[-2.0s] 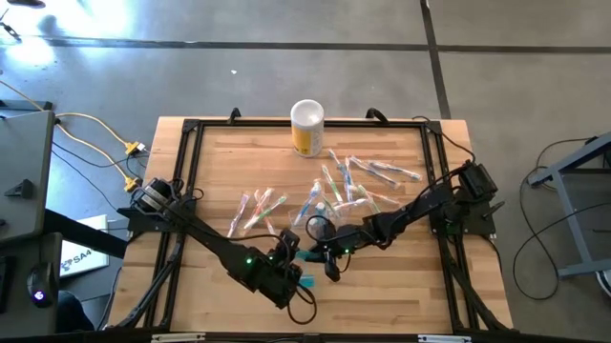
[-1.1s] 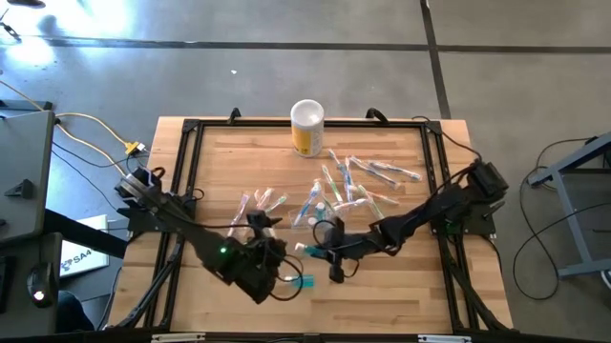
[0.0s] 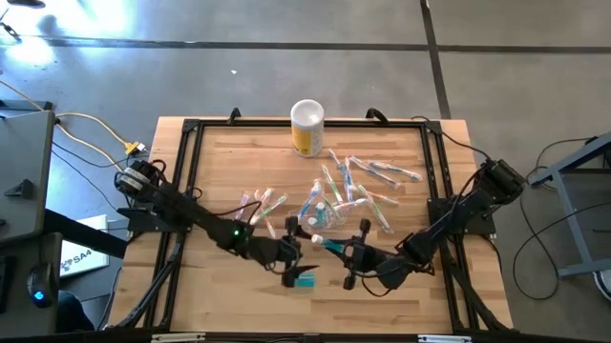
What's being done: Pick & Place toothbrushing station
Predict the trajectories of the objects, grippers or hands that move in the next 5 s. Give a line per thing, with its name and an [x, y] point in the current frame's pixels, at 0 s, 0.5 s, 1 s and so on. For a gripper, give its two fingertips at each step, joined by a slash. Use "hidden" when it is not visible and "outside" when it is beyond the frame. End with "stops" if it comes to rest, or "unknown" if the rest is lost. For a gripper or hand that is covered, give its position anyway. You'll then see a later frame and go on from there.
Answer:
small blue mouthwash bottle: [327, 244] [328, 244] [328, 245] [329, 246] [330, 247] [331, 248] [331, 248] [330, 250] [329, 252] [326, 253] [320, 254]
robot's left gripper: [320, 240]/[319, 265] [328, 237]/[327, 264] [329, 239]/[327, 266] [329, 242]/[327, 269] [329, 247]/[328, 256] [329, 242]/[327, 260] [331, 245]/[327, 272] [331, 241]/[328, 268] [330, 247]/[329, 261] [330, 254]/[329, 259] [319, 251]/[318, 256]
robot's right gripper: [326, 245]/[328, 241] [327, 247]/[329, 242] [327, 246]/[328, 242] [327, 246]/[328, 242] [327, 249]/[328, 244] [330, 247]/[332, 242] [330, 249]/[332, 244] [329, 253]/[330, 248] [329, 253]/[330, 248] [329, 254]/[330, 247] [333, 259]/[337, 246]

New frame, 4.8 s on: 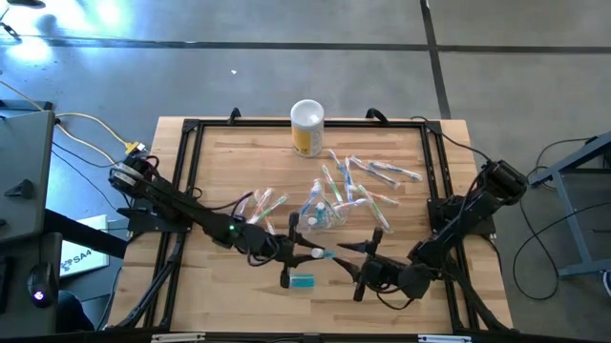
small blue mouthwash bottle: [324, 253] [314, 254] [313, 253] [312, 252] [313, 252] [313, 252] [312, 252] [313, 252] [320, 247] [325, 230] [316, 215]
robot's left gripper: [324, 253]/[323, 258] [317, 253]/[316, 258] [317, 254]/[316, 259] [316, 250]/[316, 254] [317, 249]/[316, 253] [317, 248]/[317, 252] [317, 248]/[317, 252] [317, 246]/[316, 254] [316, 235]/[315, 251] [302, 226]/[304, 241] [293, 227]/[294, 242]
robot's right gripper: [334, 256]/[338, 244] [319, 261]/[320, 247] [309, 258]/[309, 243] [309, 254]/[309, 245] [308, 257]/[307, 244] [308, 259]/[306, 249] [307, 258]/[305, 252] [306, 255]/[305, 249] [315, 254]/[315, 248] [318, 231]/[319, 225] [310, 215]/[312, 209]

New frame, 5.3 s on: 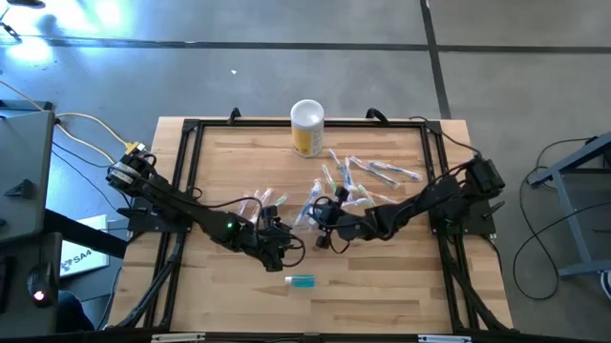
green wrapped toothbrush: [266, 212] [266, 212] [266, 212] [266, 212] [266, 212] [266, 212] [266, 212] [267, 212] [269, 213] [266, 208] [269, 234]
robot's left gripper: [292, 228]/[293, 243] [292, 228]/[293, 243] [292, 228]/[294, 243] [281, 224]/[282, 239] [254, 210]/[257, 224] [253, 208]/[258, 220] [256, 213]/[262, 225] [256, 216]/[259, 223] [258, 216]/[259, 217] [249, 206]/[250, 207] [268, 238]/[268, 239]
robot's right gripper: [308, 211]/[310, 206] [307, 215]/[313, 204] [309, 215]/[317, 200] [323, 238]/[328, 221] [328, 244]/[333, 227] stops

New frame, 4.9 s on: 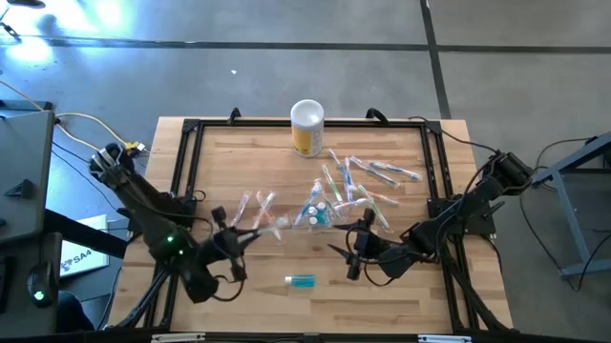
green wrapped toothbrush: [266, 230] [281, 250] [288, 224] [299, 210] [305, 209] [307, 211] [308, 212] [313, 212] stops
robot's left gripper: [262, 230]/[262, 231] [287, 250]/[286, 251] [289, 221]/[289, 222] [299, 212]/[299, 213] [306, 216]/[306, 218] [306, 217]/[305, 219] [306, 216]/[306, 219] [309, 218]/[309, 220] [309, 214]/[308, 225] [309, 211]/[308, 223] [297, 246]/[291, 257]
robot's right gripper: [329, 243]/[334, 227] [324, 252]/[327, 234] [322, 249]/[326, 231] [321, 251]/[324, 233] [322, 251]/[324, 233] [322, 251]/[324, 233] [321, 249]/[324, 232] [321, 249]/[324, 232] [321, 249]/[324, 232] [322, 254]/[324, 236] [325, 272]/[323, 254]

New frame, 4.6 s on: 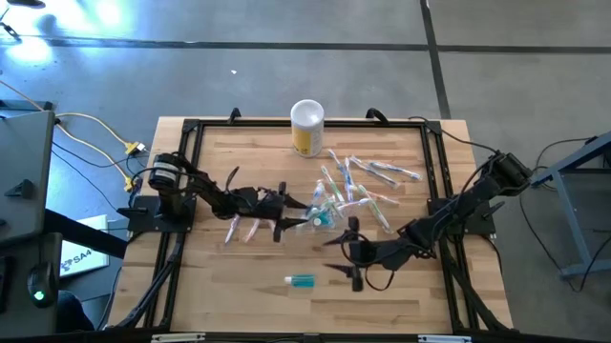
robot's left gripper: [308, 211]/[307, 223] [293, 254]/[287, 266] [291, 270]/[286, 283] [296, 282]/[288, 300] [296, 275]/[290, 294] [293, 270]/[289, 288] [299, 275]/[294, 291] [296, 275]/[294, 284] [299, 267]/[295, 273] [307, 272]/[302, 278] [308, 270]/[303, 276]
robot's right gripper: [323, 263]/[323, 245] [326, 272]/[323, 254] [325, 272]/[323, 254] [330, 283]/[327, 264] [334, 291]/[330, 273] [335, 292]/[331, 274] [335, 292]/[331, 273] [335, 291]/[331, 273] [332, 275]/[334, 260] [317, 282]/[318, 268] [311, 281]/[312, 267]

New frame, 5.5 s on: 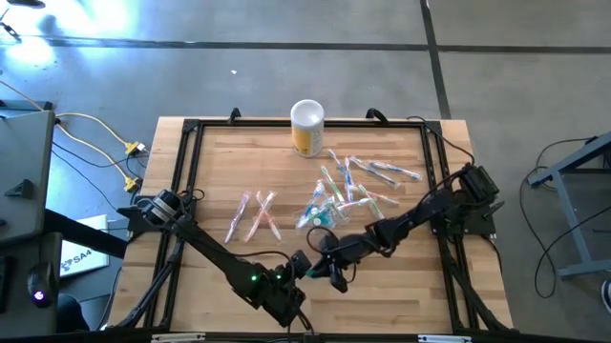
small blue mouthwash bottle: [305, 271] [305, 270] [305, 267] [309, 258] [311, 248] [308, 238] stops
robot's left gripper: [307, 265]/[302, 270] [310, 260]/[298, 270] [304, 245]/[294, 262] [275, 217]/[277, 243] [293, 233]/[290, 261] [300, 221]/[299, 246] [312, 220]/[311, 245] [315, 226]/[314, 242] [314, 236]/[314, 240] [316, 241]/[316, 246] [317, 241]/[317, 246]
robot's right gripper: [312, 276]/[312, 273] [311, 273]/[311, 271] [313, 270]/[313, 268] [315, 263]/[315, 261] [316, 251]/[316, 249] [312, 240]/[312, 238] [311, 238]/[312, 236] [312, 239]/[312, 237] [313, 242]/[314, 237] [316, 251]/[316, 237] [310, 245]/[311, 227]

